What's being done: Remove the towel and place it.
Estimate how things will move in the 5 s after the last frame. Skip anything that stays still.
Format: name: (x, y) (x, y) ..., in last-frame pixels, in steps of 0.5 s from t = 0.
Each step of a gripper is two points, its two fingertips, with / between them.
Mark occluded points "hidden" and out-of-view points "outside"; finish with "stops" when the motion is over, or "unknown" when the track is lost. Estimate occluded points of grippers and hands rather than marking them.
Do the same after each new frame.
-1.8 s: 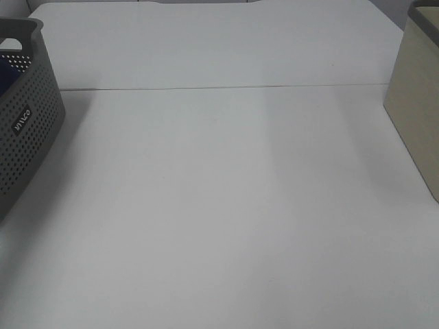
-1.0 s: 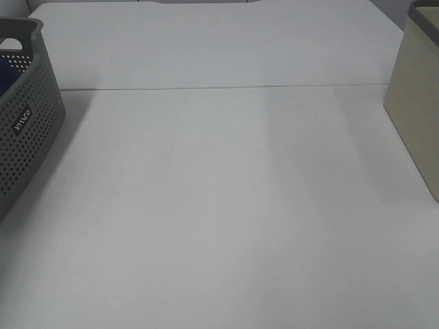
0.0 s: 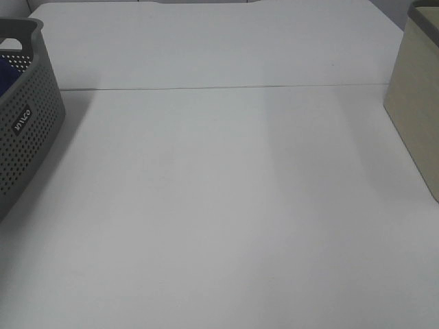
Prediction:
blue towel: (7, 77) (7, 77) (7, 77) (6, 78) (9, 61) (22, 53) (45, 66) (85, 64) (110, 65) (136, 56) (145, 55)
right gripper: outside outside outside outside outside outside outside (368, 110)/(405, 98) (301, 82)/(336, 65) (273, 67)/(298, 59) (232, 74)/(259, 61)

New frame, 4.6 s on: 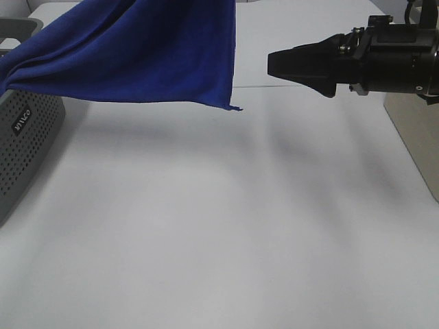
blue towel: (142, 54) (146, 55) (146, 55) (147, 55) (155, 62) (193, 64) (258, 78) (276, 78) (241, 85) (231, 81) (231, 47)
right gripper: (268, 64)/(292, 58) (223, 77)/(250, 62) (198, 87)/(225, 72) (205, 90)/(217, 83) (220, 90)/(224, 87) (290, 78)/(294, 75) outside outside outside outside outside

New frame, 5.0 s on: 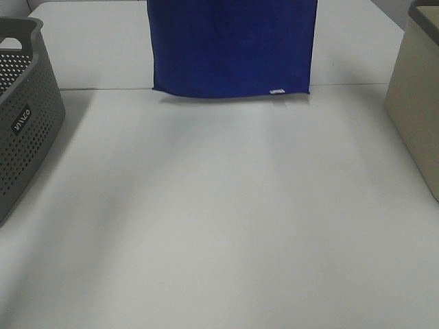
blue towel: (231, 47) (240, 39) (255, 53) (252, 77) (250, 105) (247, 145) (240, 197) (236, 236) (249, 236) stops
left gripper: outside outside outside outside (130, 110)/(136, 108) (87, 190)/(96, 186) (62, 296)/(72, 289) outside outside outside outside
right gripper: outside outside outside outside (362, 113)/(368, 116) (384, 185)/(391, 190) (410, 262)/(418, 270) outside outside outside outside

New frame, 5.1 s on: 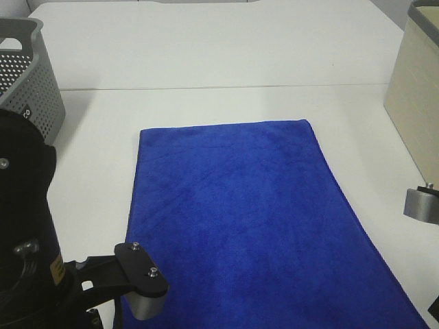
left gripper: outside outside outside outside (70, 182)/(112, 193) (44, 107)/(80, 106) (104, 93)/(132, 90) (135, 109)/(161, 107) (136, 122)/(161, 118) (136, 135)/(159, 129) (135, 141)/(159, 133)
right gripper: outside outside outside outside (392, 117)/(438, 115) (338, 58)/(377, 60) (298, 57)/(324, 65) (309, 79)/(331, 90) (312, 95)/(333, 104) (313, 112)/(335, 118) (313, 124)/(335, 130)

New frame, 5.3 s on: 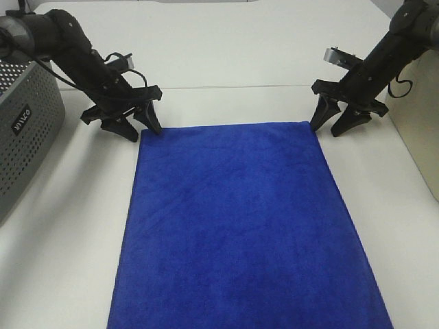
blue towel: (244, 236) (244, 236) (244, 236) (244, 236) (244, 236) (246, 227) (245, 212) (247, 212) (250, 212) stops
left gripper: (135, 141)/(159, 133) (136, 140)/(160, 132) (142, 136)/(165, 129) (158, 132)/(179, 130) (169, 135)/(173, 134) (168, 113)/(172, 111) (167, 80)/(170, 75) (175, 76)/(179, 72) (184, 72)/(188, 69) (190, 71)/(195, 68) (191, 74)/(195, 71)
right gripper: (313, 130)/(334, 135) (306, 126)/(328, 134) (292, 121)/(312, 128) (284, 125)/(302, 128) (289, 131)/(293, 130) (295, 108)/(298, 106) (297, 80)/(300, 78) (294, 74)/(297, 75) (291, 68)/(294, 71) stops

